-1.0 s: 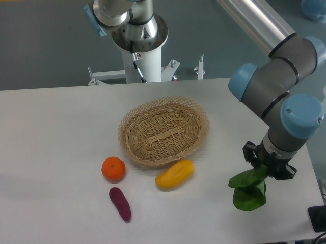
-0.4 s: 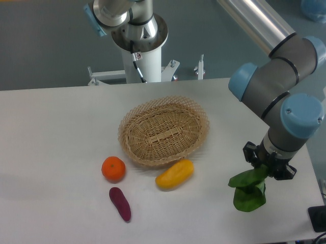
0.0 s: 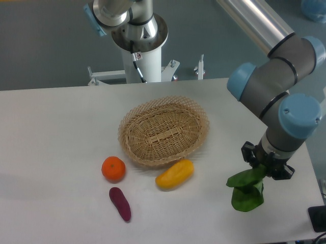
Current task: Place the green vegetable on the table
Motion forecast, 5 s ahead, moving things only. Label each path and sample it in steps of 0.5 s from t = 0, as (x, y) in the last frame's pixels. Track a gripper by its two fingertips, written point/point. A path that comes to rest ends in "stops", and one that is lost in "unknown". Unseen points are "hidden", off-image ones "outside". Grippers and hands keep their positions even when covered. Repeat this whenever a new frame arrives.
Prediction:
green bok choy: (253, 183) (223, 185) (170, 188) (122, 172) (86, 157) (75, 155) (71, 155) stops
gripper: (258, 178)/(249, 172) (230, 180)/(221, 174) (182, 184)/(175, 177) (137, 176)/(131, 168) (102, 157)/(97, 148) (93, 152)/(86, 137) (93, 160)/(83, 137) (142, 169)/(125, 149) (199, 176)/(176, 158) (241, 181)/(215, 164) (261, 181)/(234, 164)

